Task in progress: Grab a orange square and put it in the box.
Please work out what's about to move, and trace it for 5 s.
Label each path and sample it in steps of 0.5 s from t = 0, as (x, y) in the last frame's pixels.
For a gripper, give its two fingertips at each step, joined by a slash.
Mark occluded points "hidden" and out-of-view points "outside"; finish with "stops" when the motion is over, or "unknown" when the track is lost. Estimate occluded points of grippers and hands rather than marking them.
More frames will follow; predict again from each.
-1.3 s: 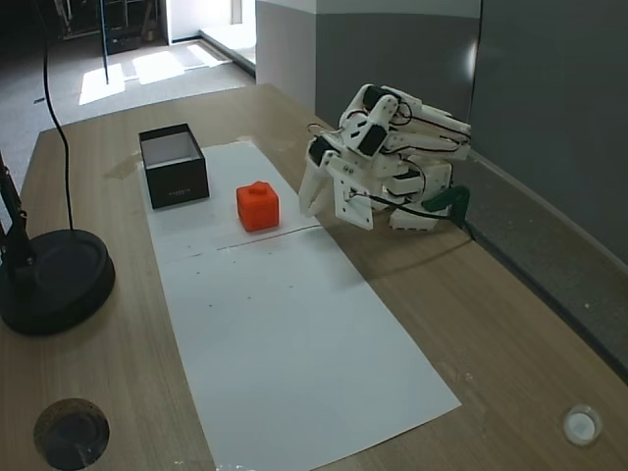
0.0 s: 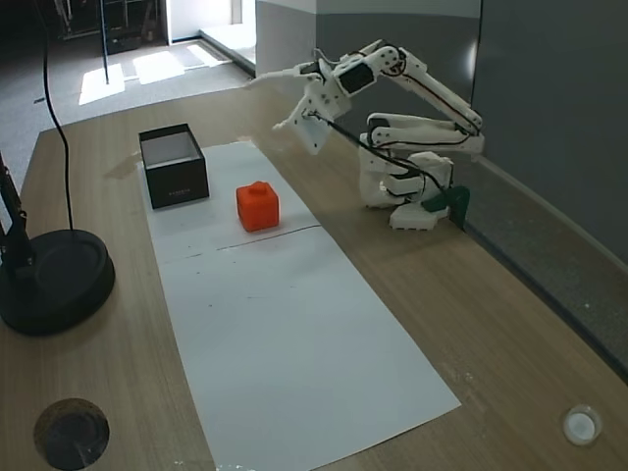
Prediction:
orange cube: (257, 206) (257, 206) (257, 206) (257, 206) (264, 206) (246, 167) (200, 108) (175, 115) (173, 140) (177, 152) (179, 161)
white robot gripper: (244, 85)/(273, 129) (225, 148)/(269, 161) (225, 188)/(273, 186) (230, 204)/(279, 200) (242, 208)/(280, 204) (226, 167)/(260, 167) (183, 102)/(213, 112) (160, 107)/(187, 119) (157, 134)/(186, 143) (154, 121)/(183, 135) (204, 87)/(225, 102)

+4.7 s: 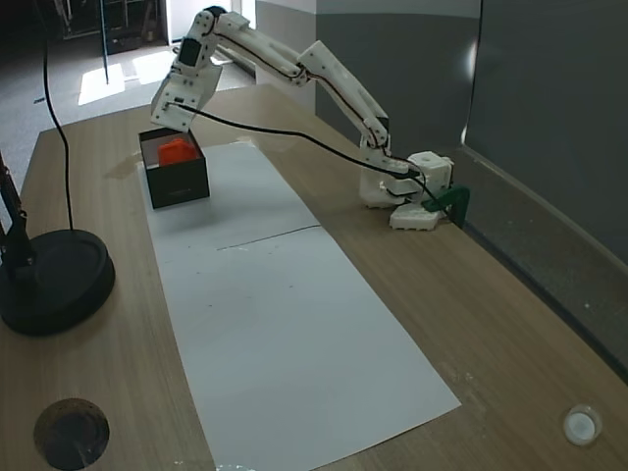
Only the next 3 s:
white robot gripper: (151, 110)/(181, 127) (240, 72)/(255, 86) (315, 57)/(317, 65) (328, 57)/(329, 64) (324, 60)/(324, 67) (280, 147)/(283, 153) (280, 192)/(286, 198)

